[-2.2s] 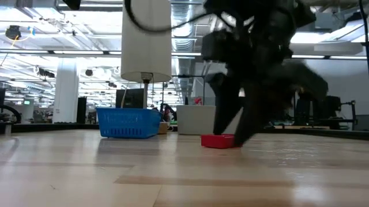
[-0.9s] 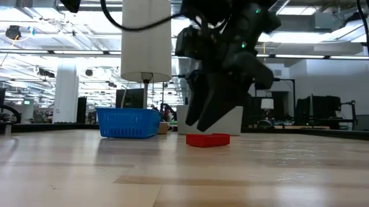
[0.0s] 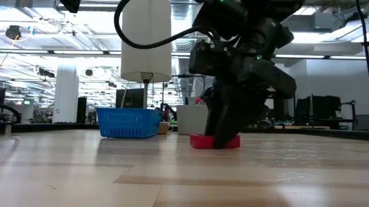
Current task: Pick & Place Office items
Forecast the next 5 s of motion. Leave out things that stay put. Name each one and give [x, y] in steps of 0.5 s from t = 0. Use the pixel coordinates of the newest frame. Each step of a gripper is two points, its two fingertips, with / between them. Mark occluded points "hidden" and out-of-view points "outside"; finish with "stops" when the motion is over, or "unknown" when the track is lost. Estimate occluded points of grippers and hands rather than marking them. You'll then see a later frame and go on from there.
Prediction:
small red tray: [215, 141] [173, 96] hidden hidden hidden hidden hidden hidden [104, 64] [105, 83] [107, 106]
robot's left gripper: outside outside outside outside outside outside outside [90, 16]/[86, 15] [92, 55]/[89, 53] [113, 80]/[112, 78] [119, 78]/[116, 75]
robot's right gripper: [221, 155]/[211, 151] [174, 104]/[172, 114] outside/[112, 10] outside outside outside outside outside outside/[164, 11] outside/[184, 11] outside/[191, 13]

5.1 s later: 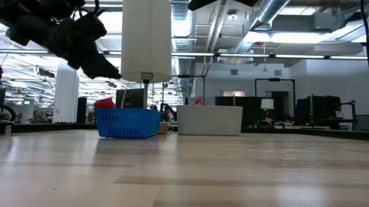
robot's left gripper: [121, 77]/[118, 72] [114, 48]/[108, 38] [108, 47]/[103, 38] [98, 51]/[92, 40] [99, 70]/[94, 66] [81, 126]/[82, 120] [95, 118]/[95, 117] [110, 54]/[102, 50] [95, 69]/[87, 66] [97, 80]/[91, 78] [97, 89]/[91, 88]
robot's right gripper: outside/[192, 12] outside outside outside outside outside outside outside outside outside outside

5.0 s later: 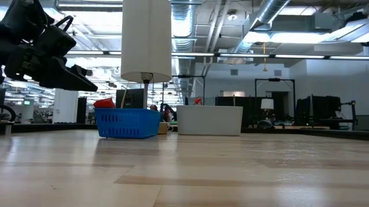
robot's right gripper: outside outside [311, 28]/[295, 45] [317, 37]/[300, 47] [317, 37]/[300, 46] [317, 37]/[301, 49] stops

